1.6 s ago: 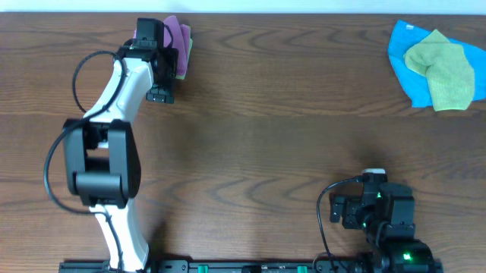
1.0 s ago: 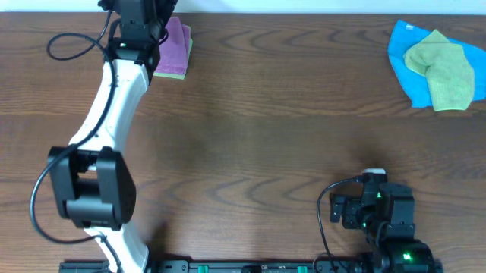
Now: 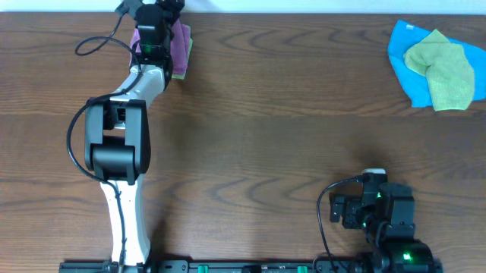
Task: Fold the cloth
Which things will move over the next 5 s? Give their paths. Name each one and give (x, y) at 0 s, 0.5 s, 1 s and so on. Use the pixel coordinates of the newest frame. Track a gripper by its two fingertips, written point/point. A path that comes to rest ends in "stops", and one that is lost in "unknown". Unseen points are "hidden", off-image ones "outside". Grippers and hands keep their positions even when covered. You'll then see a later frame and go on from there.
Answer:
robot's left gripper: (151, 6)/outside (161, 27)/(175, 4) (161, 25)/outside (127, 73)/(171, 63) (120, 176)/(160, 176) (129, 193)/(166, 194) stops

